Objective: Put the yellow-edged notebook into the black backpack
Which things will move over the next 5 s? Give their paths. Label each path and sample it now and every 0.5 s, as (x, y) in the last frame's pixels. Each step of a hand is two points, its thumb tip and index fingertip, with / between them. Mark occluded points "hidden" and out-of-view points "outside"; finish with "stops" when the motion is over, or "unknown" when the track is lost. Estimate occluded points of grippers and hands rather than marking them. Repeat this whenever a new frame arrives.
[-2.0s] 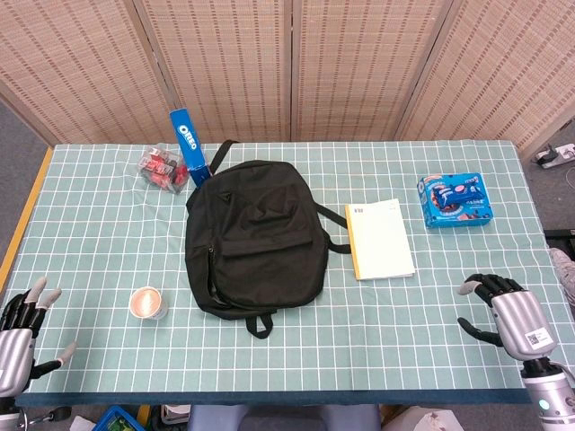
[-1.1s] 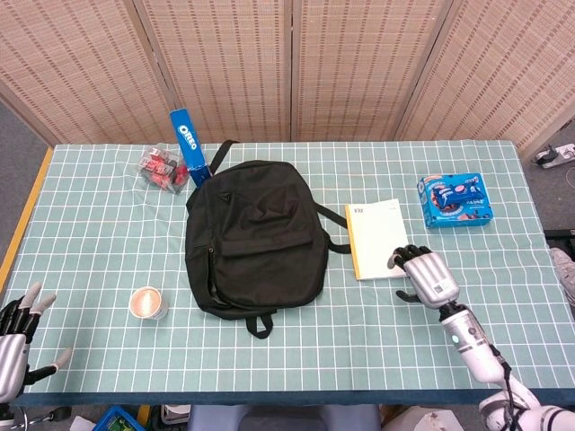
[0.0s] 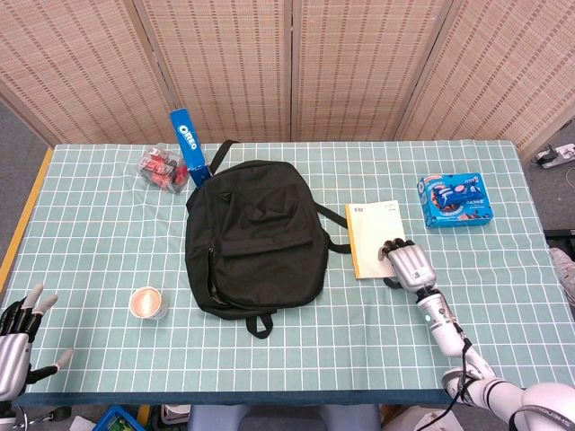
yellow-edged notebook: (378, 240) (376, 236) (376, 230) (379, 228) (380, 236) (384, 234) (391, 236) (392, 242) (391, 245) (374, 270) (338, 289)
left robot hand: (72, 351)/(57, 297) (71, 351)/(56, 297) (73, 346)/(59, 292) (87, 325)/(81, 272) (125, 305)/(133, 252) (173, 302)/(192, 253) (224, 307)/(249, 269) (238, 305)/(260, 272) (243, 287)/(255, 268) (242, 255)/(251, 244) (227, 218)/(233, 206)
right robot hand: (385, 278)/(380, 259) (382, 273)/(379, 258) (385, 260)/(383, 253) (389, 248)/(386, 242) (391, 244)/(387, 238) (396, 246)/(389, 240) (407, 254)/(401, 245) (409, 259)/(402, 251) (409, 260)/(402, 252) (394, 286)/(386, 278) (348, 306)/(339, 300)

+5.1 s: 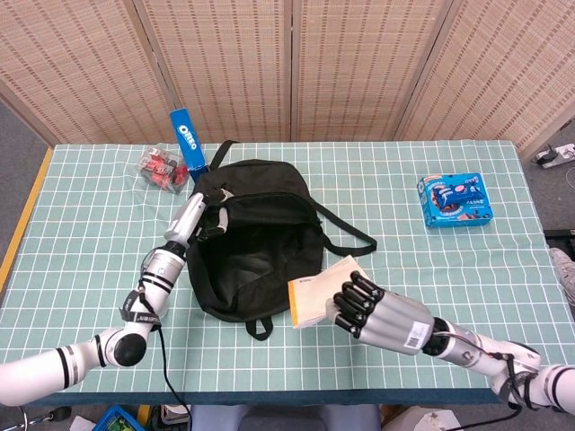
yellow-edged notebook: (330, 292) (291, 283) (282, 280) (287, 277) (281, 276) (270, 274) (270, 263) (270, 246) (264, 230) stops
left robot hand: (224, 211)/(228, 198) (221, 211)/(226, 200) (217, 210)/(223, 199) (211, 210)/(218, 199) (206, 211)/(213, 200) (202, 211)/(208, 200) (197, 211)/(205, 200) (194, 211)/(202, 200) (191, 211)/(199, 200) (186, 209)/(193, 198) (202, 235)/(208, 209)
right robot hand: (337, 309)/(329, 304) (289, 302)/(282, 299) (277, 302)/(271, 302) (282, 305)/(276, 307) (275, 304)/(269, 308) (264, 302)/(257, 306) (268, 289)/(261, 294) (270, 265)/(265, 268) (261, 249)/(255, 250) (264, 251)/(249, 238) (272, 265)/(259, 257)

